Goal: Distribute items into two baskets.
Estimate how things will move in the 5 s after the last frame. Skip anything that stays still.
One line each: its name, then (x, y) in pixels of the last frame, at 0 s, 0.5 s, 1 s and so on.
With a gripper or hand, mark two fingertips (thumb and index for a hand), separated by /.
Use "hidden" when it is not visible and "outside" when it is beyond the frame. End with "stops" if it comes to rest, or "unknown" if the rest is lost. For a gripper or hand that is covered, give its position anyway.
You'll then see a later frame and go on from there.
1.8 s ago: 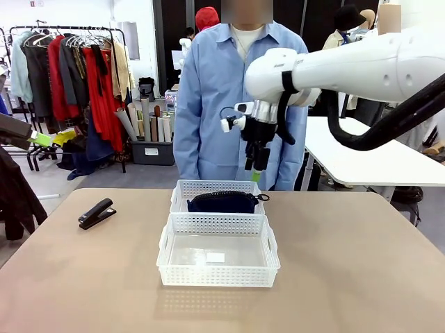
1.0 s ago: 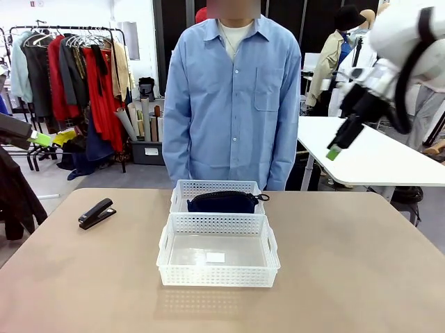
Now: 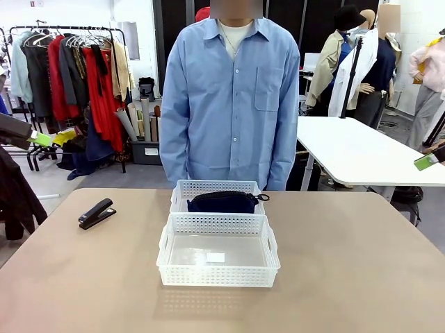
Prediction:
human hand: outside outside outside outside (163, 155)/(149, 162) (152, 161)/(131, 171) (139, 167)/(113, 180) (138, 169)/(112, 181) (139, 170)/(113, 182) (142, 170)/(116, 182) (143, 170)/(118, 182)
robot's left gripper: (47, 143)/(30, 145) (47, 142)/(30, 145) (47, 142)/(30, 145) (47, 142)/(30, 145) (47, 142)/(30, 145) (47, 142)/(30, 145) (47, 142)/(30, 145) (47, 142)/(30, 145) (62, 149)/(43, 150) (80, 159)/(61, 156) (85, 173)/(68, 168)

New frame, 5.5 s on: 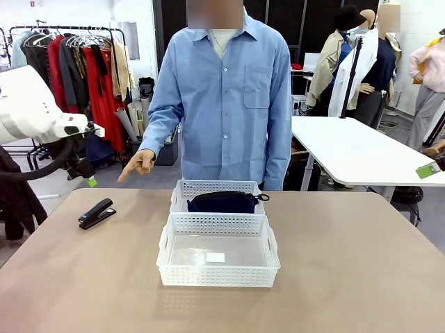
black stapler: (97, 214) (97, 214) (97, 214) (97, 214) (98, 215) (99, 215) (99, 215) (91, 185) (73, 164) (60, 155) (61, 155)
human hand: (145, 171)/(119, 182) (145, 171)/(120, 182) (145, 171)/(120, 182) (147, 171)/(122, 183) (147, 171)/(122, 184) (147, 171)/(123, 184) (153, 171)/(133, 182) outside outside outside outside
robot's left gripper: (92, 185)/(76, 177) (96, 199)/(81, 190) (102, 211)/(88, 202) (102, 221)/(88, 211) (104, 222)/(93, 214) (102, 221)/(97, 217) (102, 220)/(97, 216) (96, 190)/(91, 187) (78, 169)/(74, 165) (65, 162)/(61, 158) (66, 163)/(63, 159)

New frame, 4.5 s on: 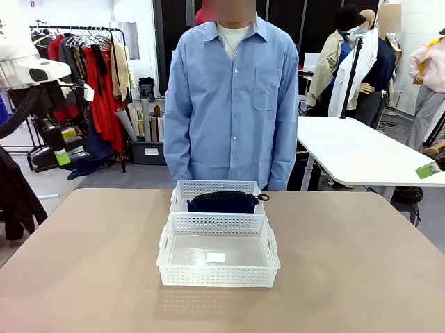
black stapler: (60, 155) (61, 155) (61, 155) (61, 155) (61, 155) (64, 157) (76, 167) (99, 191) (126, 209) (151, 217) (173, 226)
human hand: outside outside outside (228, 171)/(216, 189) (226, 174)/(213, 194) (224, 174)/(212, 194) (224, 175)/(213, 195) (227, 174)/(214, 195) (229, 175)/(216, 197) (230, 177)/(217, 198) (231, 178)/(219, 199)
robot's left gripper: (65, 162)/(61, 158) (66, 163)/(63, 159) (66, 163)/(63, 159) (66, 163)/(63, 159) (66, 163)/(63, 159) (66, 163)/(63, 159) (79, 170)/(78, 165) (101, 202)/(103, 196) (125, 217)/(127, 211) (152, 226)/(155, 220) (173, 236)/(176, 228)

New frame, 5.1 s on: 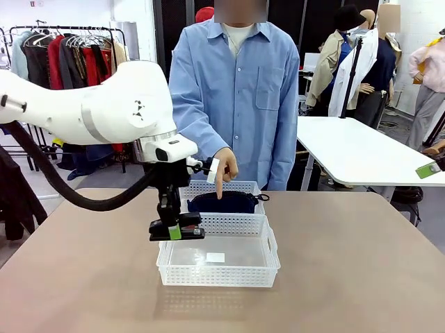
black stapler: (177, 228) (200, 230) (210, 234) (213, 244) (214, 253) (214, 258) stops
human hand: (232, 178)/(220, 199) (232, 178)/(220, 200) (233, 178)/(221, 200) (232, 167)/(217, 181) outside outside outside outside outside outside outside
robot's left gripper: (178, 237)/(180, 229) (200, 239)/(201, 231) (212, 242)/(213, 234) (215, 251)/(216, 243) (215, 263)/(216, 254) (214, 266)/(216, 256) (214, 267)/(217, 250) (215, 261)/(219, 238) (215, 253)/(220, 230) stops

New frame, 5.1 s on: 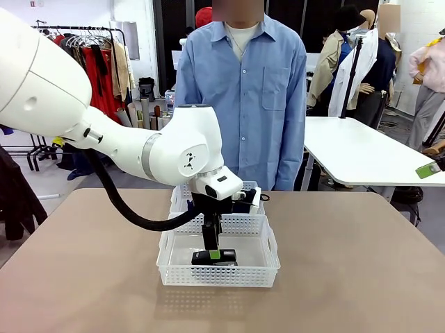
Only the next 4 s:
robot's left gripper: (216, 256)/(220, 233) (215, 244)/(216, 222) (175, 178)/(169, 159) (110, 160)/(97, 141) (72, 152)/(53, 137) (37, 149)/(16, 139) (20, 149)/outside (9, 141)/outside (9, 141)/outside

